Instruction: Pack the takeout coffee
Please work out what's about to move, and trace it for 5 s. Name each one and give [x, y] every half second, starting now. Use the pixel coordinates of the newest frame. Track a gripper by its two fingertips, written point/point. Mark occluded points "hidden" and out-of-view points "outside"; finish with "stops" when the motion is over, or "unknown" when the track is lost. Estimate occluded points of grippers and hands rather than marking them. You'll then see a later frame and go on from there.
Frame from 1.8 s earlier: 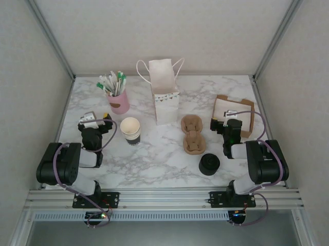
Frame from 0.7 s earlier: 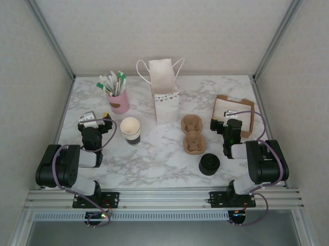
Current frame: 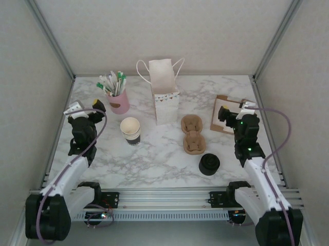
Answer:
single paper coffee cup: [131, 130] [131, 130] [131, 130] [131, 130] [131, 130] [131, 130] [131, 129] [131, 122] [131, 111] [143, 114] [160, 134]
robot's left gripper: [77, 109]/[95, 101] [69, 115]/[84, 105] [81, 129]/[91, 116] [100, 130]/[111, 117] [106, 123]/[115, 116] [117, 123]/[124, 121] [118, 125]/[122, 124] [121, 122]/[121, 122] [119, 112]/[119, 112] [131, 109]/[131, 108] [153, 136]/[153, 136]
robot's right gripper: [225, 107]/[244, 111] [225, 114]/[242, 122] [214, 114]/[229, 123] [201, 119]/[212, 125] [192, 124]/[205, 127] [194, 127]/[207, 129] [194, 128]/[208, 130] [194, 128]/[208, 130] [194, 128]/[208, 131] [195, 130]/[211, 133] [196, 130]/[214, 133]

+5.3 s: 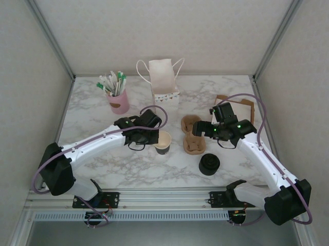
robot's left gripper: [153, 138]/[154, 138] [148, 140]/[157, 139] [132, 135]/[150, 131] [120, 150]/[134, 144] [127, 147]/[140, 142] [131, 138]/[146, 133] [133, 134]/[150, 131] stops
robot's right gripper: [196, 130]/[214, 133] [196, 132]/[214, 135] [201, 134]/[219, 138] [206, 144]/[224, 150] [208, 151]/[226, 158] [209, 154]/[222, 159] [204, 155]/[221, 160] [203, 155]/[220, 161] [203, 158]/[220, 163] stops

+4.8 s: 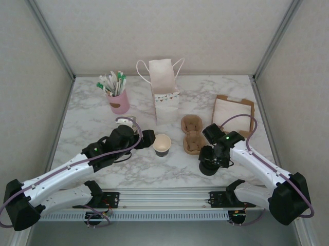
robot's left gripper: [135, 135]/[152, 132] [135, 135]/[152, 132] [135, 135]/[152, 132] [135, 135]/[152, 133] [149, 138]/[157, 138] [177, 162]/[180, 163] [191, 172]/[196, 173] [198, 173]/[201, 174] stops

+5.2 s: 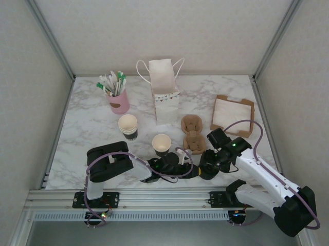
single black cup lid: [210, 166] [210, 166] [207, 160] [204, 154] [192, 148] [173, 143] [164, 142] [162, 142] stops
robot's left gripper: [198, 172]/[201, 172] [198, 171]/[200, 171] [196, 169]/[201, 169] [178, 147]/[189, 149] [140, 130]/[152, 127] [126, 129]/[138, 125] [122, 131]/[134, 126] [122, 132]/[134, 127] stops
robot's right gripper: [204, 163]/[217, 168] [205, 163]/[218, 168] [207, 159]/[220, 164] [204, 151]/[217, 155] [188, 145]/[201, 146] [164, 141]/[178, 140] [157, 141]/[171, 139] [156, 141]/[169, 139] [154, 142]/[168, 139] stops

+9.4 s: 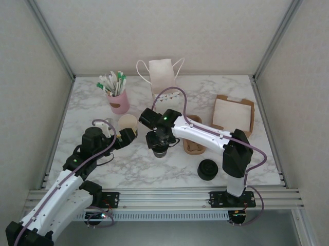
single paper coffee cup: [159, 146] [159, 146] [159, 146] [159, 146] [159, 146] [159, 146] [159, 146] [159, 146] [157, 145] [155, 145] [153, 144]
single black cup lid: [159, 143] [159, 143] [159, 143] [159, 143] [159, 143] [159, 143] [159, 143] [159, 143] [157, 142] [154, 142] [153, 141]
robot's left gripper: [121, 136]/[133, 131] [121, 136]/[133, 131] [121, 136]/[133, 131] [120, 136]/[133, 131] [120, 136]/[132, 130] [127, 131]/[133, 129] [143, 135]/[147, 134] [142, 136]/[149, 134] stops
robot's right gripper: [153, 145]/[167, 142] [154, 146]/[167, 142] [153, 145]/[167, 142] [153, 148]/[169, 143] [150, 148]/[168, 141] [171, 144]/[178, 144] [173, 144]/[174, 144] [170, 146]/[171, 146] [167, 140]/[168, 141] [164, 137]/[165, 137] [160, 134]/[165, 135]

